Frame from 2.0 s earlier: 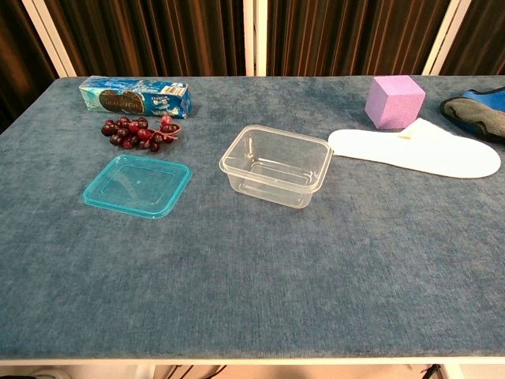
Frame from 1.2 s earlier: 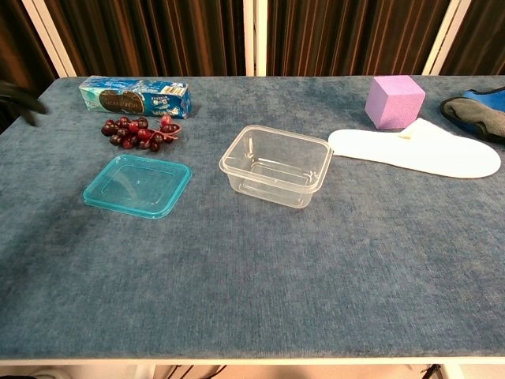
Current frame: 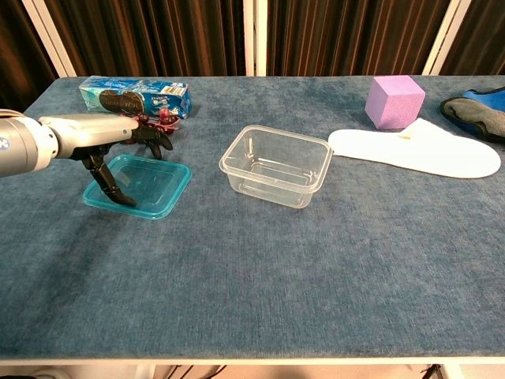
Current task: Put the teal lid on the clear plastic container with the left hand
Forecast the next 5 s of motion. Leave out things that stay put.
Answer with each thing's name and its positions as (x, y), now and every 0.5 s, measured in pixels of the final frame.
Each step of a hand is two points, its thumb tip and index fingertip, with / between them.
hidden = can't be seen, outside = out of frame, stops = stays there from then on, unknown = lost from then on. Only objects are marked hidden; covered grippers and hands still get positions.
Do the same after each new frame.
teal plastic lid: (137, 186) (118, 205) (110, 213) (111, 213) (111, 213) (123, 206) (142, 181) (215, 137) (269, 145) (286, 148) (279, 151)
left robot hand: (134, 204)/(171, 148) (108, 225)/(153, 163) (63, 237)/(126, 163) (62, 243)/(122, 170) (76, 246)/(131, 176) (103, 243)/(139, 173) (115, 216)/(159, 147) (170, 162)/(241, 102) (236, 170)/(292, 116) (259, 174)/(304, 121) (252, 176)/(296, 124)

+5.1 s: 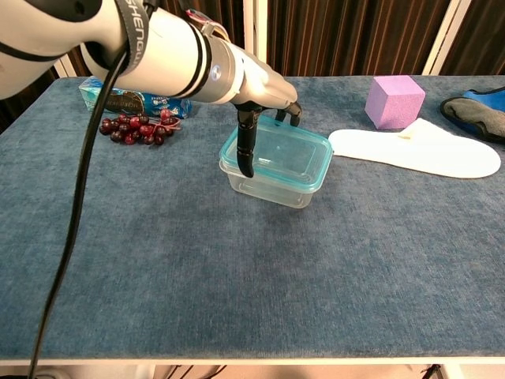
left robot hand: (250, 176)/(294, 125) (245, 177)/(290, 126) (250, 171)/(295, 119) (249, 167)/(290, 113) (232, 174)/(271, 123) (228, 183)/(267, 131) (216, 194)/(261, 137) (203, 216)/(251, 157) (191, 190)/(242, 124) (107, 134)/(148, 52) outside

